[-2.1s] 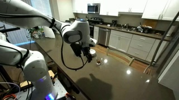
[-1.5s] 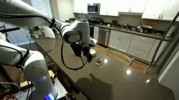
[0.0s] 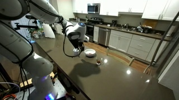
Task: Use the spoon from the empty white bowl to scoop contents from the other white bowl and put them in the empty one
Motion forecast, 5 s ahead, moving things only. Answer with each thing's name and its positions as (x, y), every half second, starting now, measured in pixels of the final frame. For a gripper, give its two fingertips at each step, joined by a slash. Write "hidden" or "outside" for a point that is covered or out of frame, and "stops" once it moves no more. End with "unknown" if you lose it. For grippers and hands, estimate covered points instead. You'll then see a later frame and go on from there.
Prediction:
gripper: (81, 52)/(78, 47) (80, 52)/(76, 47) (80, 52)/(77, 47) (80, 52)/(77, 47) (79, 51)/(76, 46) stops

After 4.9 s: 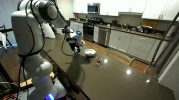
gripper: (78, 52)/(76, 47) (79, 52)/(77, 47) (78, 52)/(76, 47) (76, 53)/(75, 48) (75, 53)/(74, 49) (76, 52)/(75, 51) (77, 52)/(76, 51) (80, 52)/(79, 50) (80, 50)/(78, 45) (79, 49)/(78, 44) (79, 49)/(78, 44)

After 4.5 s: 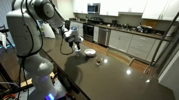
metal spoon: (78, 49) (78, 49) (78, 49) (78, 49) (79, 49) (79, 49) (79, 49) (79, 48) (79, 48) (80, 47) (82, 47)
gripper: (79, 49)/(78, 45) (79, 49)/(78, 44) (79, 51)/(78, 46) (78, 51)/(78, 47) (78, 49)/(78, 49) (78, 49)/(78, 48) (78, 48)/(78, 48) (78, 48)/(78, 47) (78, 47)/(78, 46) (79, 45)/(79, 45) (82, 44)/(81, 44)

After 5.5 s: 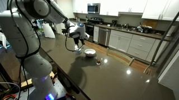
metal spoon: (83, 46) (84, 46) (85, 46) (86, 46) (86, 47) (87, 47) (88, 49) (89, 49) (89, 50) stops
gripper: (83, 44)/(83, 44) (84, 44)/(84, 44) (85, 44)/(85, 44) (85, 45)/(85, 44) (85, 45)/(85, 44) (86, 45)/(86, 45) (88, 48)/(88, 47) (89, 48)/(89, 47) (90, 48)/(89, 48) (89, 49)/(89, 48) (89, 50)/(89, 50)

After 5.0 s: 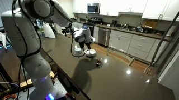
metal spoon: (89, 51) (89, 51) (89, 51) (89, 51) (89, 51) (90, 51) (90, 51) (89, 51) (87, 51) (86, 52) (86, 52)
gripper: (89, 50)/(89, 50) (89, 49)/(89, 49) (89, 49)/(89, 49) (89, 49)/(89, 49) (89, 49)/(89, 49) (89, 49)/(89, 49) (89, 50)/(89, 49) (88, 50)/(88, 50) (87, 50)/(87, 50) (86, 50)/(85, 50) (85, 50)/(85, 50)

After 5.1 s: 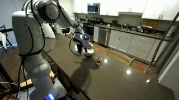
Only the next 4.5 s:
metal spoon: (86, 52) (87, 52) (87, 52) (88, 52) (87, 51) (86, 50) (84, 49) (83, 49) (82, 49) (81, 49)
gripper: (85, 50)/(85, 50) (86, 50)/(86, 49) (87, 49)/(87, 49) (88, 49)/(88, 48) (87, 47)/(87, 47) (85, 46)/(85, 46) (83, 46)/(82, 46) (82, 45)/(82, 45) (81, 46)/(81, 46) (80, 47)/(80, 46)

